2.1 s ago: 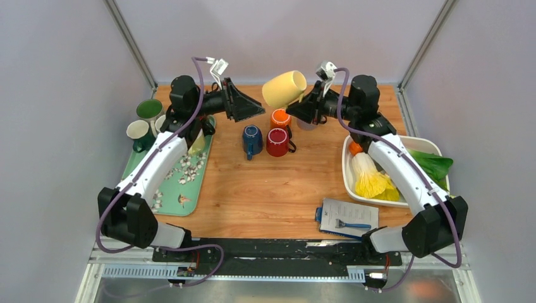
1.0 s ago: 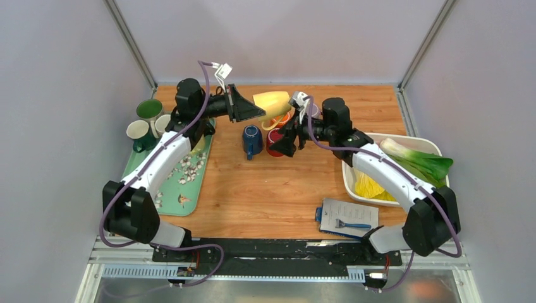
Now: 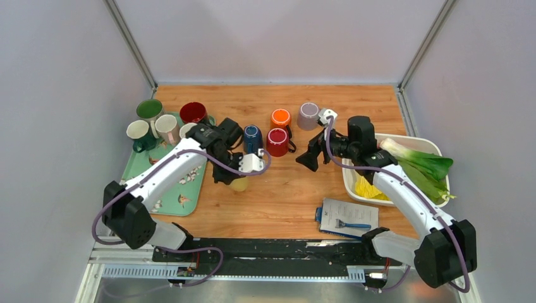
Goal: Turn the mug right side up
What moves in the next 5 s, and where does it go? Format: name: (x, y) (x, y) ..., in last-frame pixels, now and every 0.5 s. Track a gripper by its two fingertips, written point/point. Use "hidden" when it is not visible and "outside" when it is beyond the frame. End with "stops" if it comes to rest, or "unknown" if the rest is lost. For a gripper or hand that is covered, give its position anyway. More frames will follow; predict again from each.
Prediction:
yellow mug: (237, 178) (237, 176) (237, 176) (237, 176) (239, 176) (238, 176) (213, 165) (153, 162) (140, 165) stops
robot's left gripper: (229, 183)/(229, 183) (234, 180)/(235, 181) (234, 165)/(236, 176) (216, 166)/(215, 178) (225, 176)/(225, 183) (227, 180)/(227, 183) (198, 176)/(200, 178) (147, 179)/(150, 179) (140, 186)/(143, 185) (143, 182)/(146, 181) (141, 174)/(147, 172)
robot's right gripper: (296, 159)/(309, 142) (302, 159)/(316, 144) (303, 158)/(318, 143) (303, 158)/(318, 144) (308, 158)/(323, 145) (310, 159)/(325, 147) (309, 160)/(324, 149) (307, 159)/(322, 148) stops

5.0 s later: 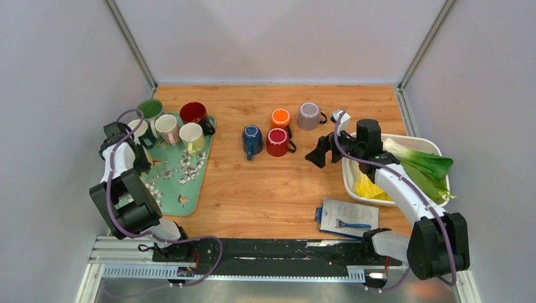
blue mug: (252, 141) (252, 141) (252, 141) (251, 143) (249, 147) (249, 157) (249, 169) (249, 170) (253, 168) (252, 168) (250, 156)
robot's left gripper: (141, 174)/(147, 172) (134, 171)/(145, 166) (151, 135)/(165, 135) (172, 132)/(184, 134) (176, 137)/(187, 139) (180, 140)/(190, 141) (181, 139)/(191, 140) (182, 141)/(191, 142) (182, 141)/(191, 142) (183, 141)/(191, 141) (185, 132)/(196, 135)
robot's right gripper: (306, 156)/(321, 146) (306, 157)/(321, 145) (296, 156)/(306, 138) (252, 142)/(270, 128) (243, 142)/(260, 132) (247, 174)/(255, 156) (251, 186)/(260, 164) (253, 182)/(268, 166) (263, 178)/(275, 166) (263, 184)/(268, 175) (261, 179)/(262, 178)

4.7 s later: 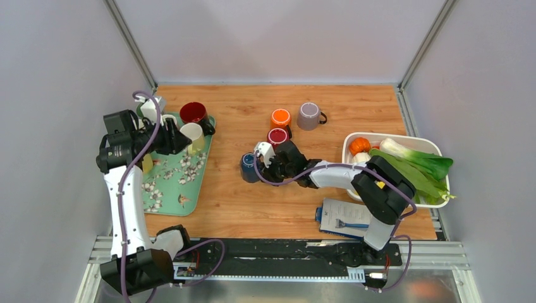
blue mug: (251, 167) (249, 146) (247, 126) (242, 127) (238, 128) (232, 132) (228, 163) (229, 168) stops
robot's left gripper: (183, 139)/(191, 140) (190, 122)/(200, 125) (220, 136)/(223, 130) (230, 136)/(230, 129) (232, 131)/(232, 131) (229, 133)/(229, 133) (225, 172)/(225, 172) (228, 174)/(228, 174) (228, 172)/(231, 178) (229, 153)/(232, 165) (212, 158)/(215, 170)
robot's right gripper: (263, 179)/(263, 177) (259, 167)/(260, 165) (256, 143)/(256, 141) (248, 142)/(248, 140) (240, 150)/(243, 146) (256, 183)/(263, 164) (268, 180)/(276, 162) (274, 183)/(283, 164) (277, 183)/(286, 165) stops

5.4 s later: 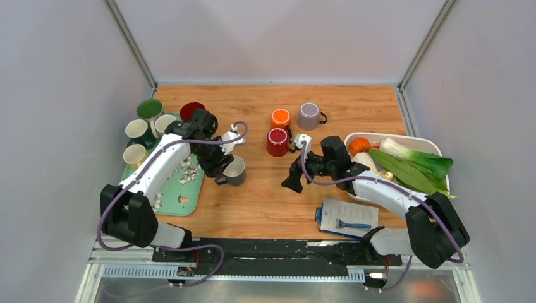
blue mug: (233, 171) (234, 170) (229, 168) (205, 166) (185, 161) (174, 156) (167, 153) (163, 154) stops
robot's left gripper: (215, 167)/(220, 177) (219, 177)/(224, 182) (223, 179)/(225, 180) (196, 175)/(198, 177) (175, 176)/(177, 177) (170, 168)/(173, 168) (163, 166)/(166, 166) (156, 165)/(166, 163) (151, 146)/(162, 145) (166, 140)/(175, 140) (176, 139)/(183, 140)
robot's right gripper: (282, 184)/(291, 166) (282, 183)/(292, 166) (283, 185)/(293, 167) (284, 186)/(294, 168) (284, 186)/(293, 169) (282, 183)/(292, 166) (280, 180)/(290, 164) (280, 179)/(291, 163) (280, 149)/(294, 133) (283, 151)/(291, 137) (287, 157)/(290, 150)

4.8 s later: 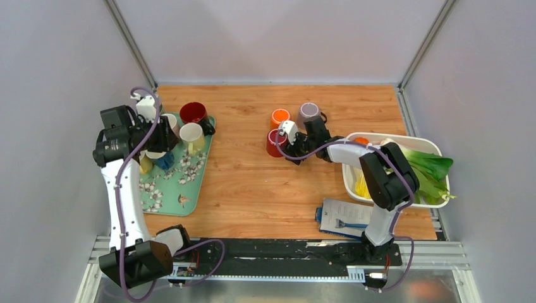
red mug: (278, 143) (276, 144) (264, 123) (259, 119) (251, 121) (242, 124) (237, 134) (220, 163) (219, 167) (223, 170) (223, 170)
robot's left gripper: (172, 139)/(180, 140) (181, 139)/(188, 140) (207, 134)/(217, 142) (236, 124)/(241, 122) (241, 122)/(243, 118) (242, 117)/(242, 117) (237, 128)/(237, 128) (226, 166)/(226, 166) (227, 170)/(227, 170) (228, 168)/(232, 172) (214, 152)/(222, 162)
robot's right gripper: (286, 158)/(291, 148) (288, 153)/(289, 151) (269, 139)/(270, 139) (265, 137)/(266, 137) (255, 138)/(256, 137) (241, 152)/(246, 146) (260, 171)/(269, 157) (270, 173)/(281, 159) (273, 172)/(284, 158) (275, 171)/(287, 157) (277, 170)/(289, 156)

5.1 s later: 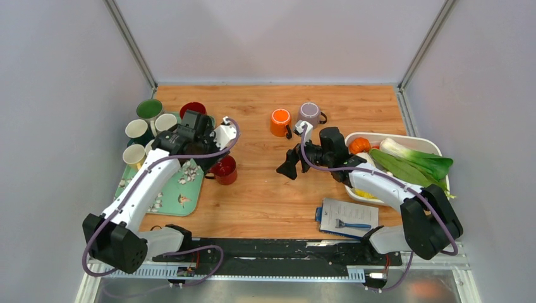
red mug: (223, 170) (224, 170) (225, 171) (212, 172) (186, 168) (181, 165) stops
orange mug: (281, 122) (281, 122) (281, 122) (281, 122) (281, 122) (281, 122) (281, 122) (281, 122) (281, 122) (277, 117) (273, 111)
robot's left gripper: (207, 153)/(215, 164) (206, 169)/(210, 180) (211, 175)/(212, 177) (198, 177)/(200, 179) (174, 177)/(176, 178) (177, 174)/(180, 174) (177, 174)/(185, 173) (174, 152)/(187, 152) (188, 154)/(199, 155) (194, 156)/(203, 157) (205, 142)/(216, 142)
robot's right gripper: (277, 170)/(289, 156) (277, 170)/(289, 156) (278, 171)/(290, 157) (281, 173)/(293, 159) (280, 174)/(293, 160) (281, 173)/(293, 159) (282, 172)/(294, 158) (284, 138)/(298, 123) (284, 133)/(297, 120) (288, 133)/(292, 129) (278, 126)/(280, 125)

